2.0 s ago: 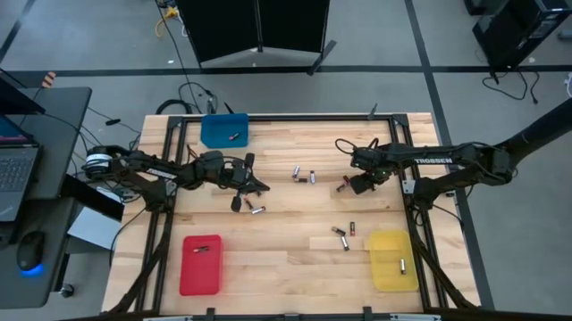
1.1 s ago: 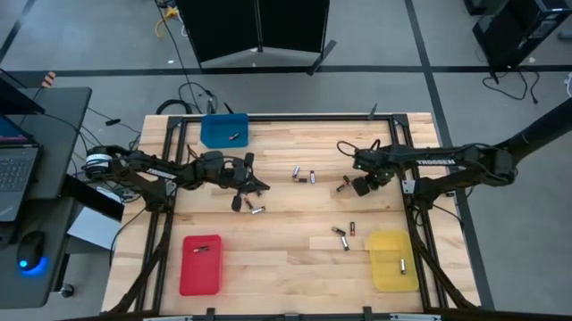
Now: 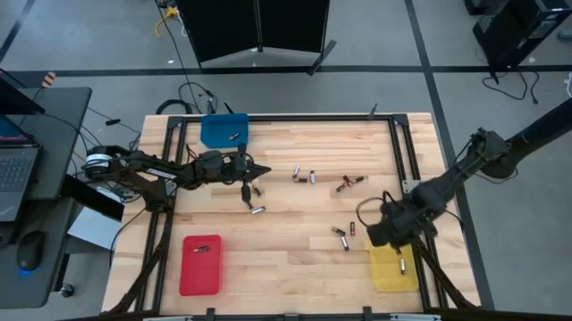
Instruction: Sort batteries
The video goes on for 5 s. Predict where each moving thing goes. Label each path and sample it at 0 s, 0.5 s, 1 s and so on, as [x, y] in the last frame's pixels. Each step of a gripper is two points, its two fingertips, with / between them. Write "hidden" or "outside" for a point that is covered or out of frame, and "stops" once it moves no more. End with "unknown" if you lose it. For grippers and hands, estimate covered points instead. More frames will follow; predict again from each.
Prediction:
silver battery: [397, 249] hidden hidden hidden hidden hidden hidden [377, 264] stops
silver battery: [402, 266] [402, 266] hidden hidden hidden hidden hidden [379, 268] stops
robot's right gripper: [395, 249]/[398, 248] [396, 258]/[399, 258] [388, 258]/[392, 258] [383, 260]/[387, 260] [385, 263]/[391, 262] [387, 266]/[393, 265] [395, 257]/[402, 256] [379, 234]/[384, 231] [350, 229]/[356, 228] stops

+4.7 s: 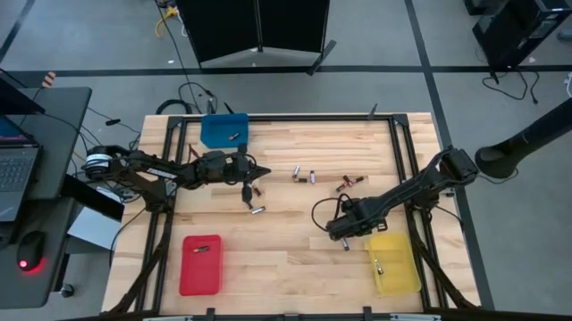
robot's left gripper: [271, 170]/[271, 171] [271, 171]/[271, 171] [271, 169]/[272, 170] [273, 174]/[273, 175] [272, 168]/[272, 169] [275, 163]/[275, 170] [279, 163]/[279, 173] [290, 169]/[289, 179] [289, 169]/[288, 178] [289, 168]/[288, 178] [286, 167]/[286, 174]
robot's right gripper: [352, 233]/[358, 232] [352, 232]/[357, 231] [355, 231]/[358, 230] [330, 195]/[332, 193] [287, 174]/[288, 171] [285, 170]/[285, 167] stops

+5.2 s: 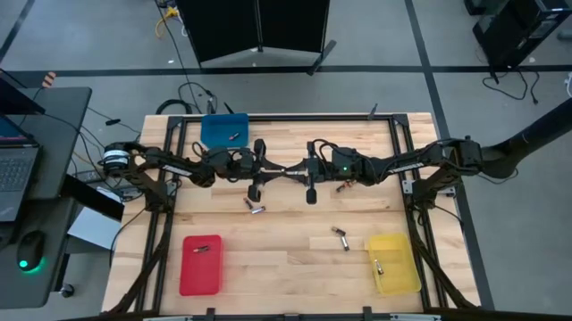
black and orange battery: [283, 170] [283, 170] [280, 162] [262, 138] hidden hidden hidden [233, 133] stops
robot's left gripper: [286, 170]/[285, 174] [286, 170]/[285, 174] [282, 160]/[282, 163] [265, 139]/[265, 142] [239, 124]/[240, 126] [235, 116]/[236, 118] [237, 123]/[238, 125] [240, 125]/[241, 127] [238, 130]/[240, 132] stops
robot's right gripper: [283, 173]/[283, 170] [283, 174]/[283, 168] [283, 172]/[285, 159] [289, 173]/[291, 161] [291, 178]/[293, 166] stops

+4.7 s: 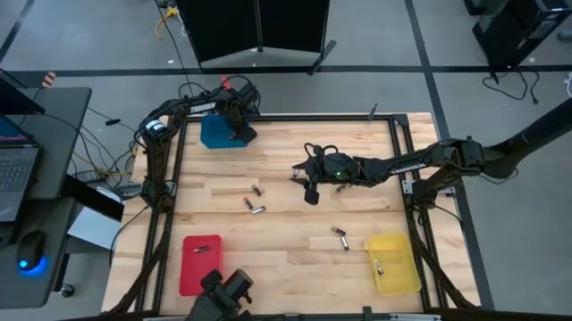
robot's left gripper: [239, 129]/[242, 133] [238, 123]/[243, 129] [255, 123]/[258, 128] [269, 155]/[270, 161] [267, 168]/[269, 174] [268, 168]/[269, 175] [268, 169]/[268, 175] [267, 169]/[268, 175] [267, 169]/[268, 175] [269, 168]/[270, 174] [274, 168]/[274, 174]
robot's right gripper: [291, 179]/[293, 168] [291, 178]/[293, 167] [296, 172]/[297, 171] [306, 178]/[306, 177] [331, 187]/[333, 182] [361, 185]/[361, 176] [357, 182]/[356, 173] [361, 186]/[360, 178] [363, 184]/[363, 181] [362, 178]/[362, 175] [316, 174]/[316, 172]

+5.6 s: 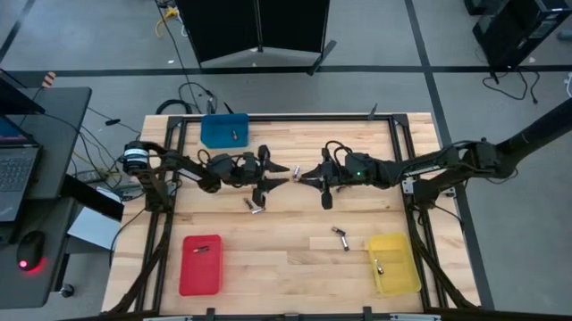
robot's left gripper: [290, 170]/[289, 180] [300, 170]/[299, 182] [304, 174]/[303, 182] [304, 179]/[303, 183] [291, 183]/[290, 186] [251, 208]/[249, 212] [211, 254]/[211, 257] [206, 263]/[207, 266] [208, 260]/[209, 263] [207, 260]/[208, 268] [207, 251]/[207, 257]
robot's right gripper: [299, 181]/[299, 177] [299, 180]/[299, 177] [299, 180]/[299, 177] [299, 183]/[299, 178] [299, 178]/[300, 169] [301, 172]/[302, 163] stops

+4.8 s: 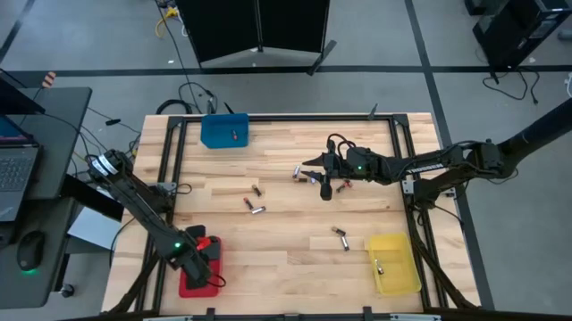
black and copper battery: hidden [201, 277] [202, 284] [202, 292] stops
robot's left gripper: [205, 257]/[205, 265] [214, 237]/[214, 238] [252, 218]/[252, 218] [268, 190]/[268, 190] [266, 171]/[266, 171] stops
robot's right gripper: [301, 172]/[303, 164] [302, 171]/[303, 165] [303, 173]/[303, 172] [308, 171]/[309, 170] [313, 167]/[314, 165] [311, 172]/[317, 168] [310, 179]/[317, 175] [319, 175]/[323, 173] [324, 175]/[327, 173] [352, 215]/[355, 213] [388, 244]/[391, 242]

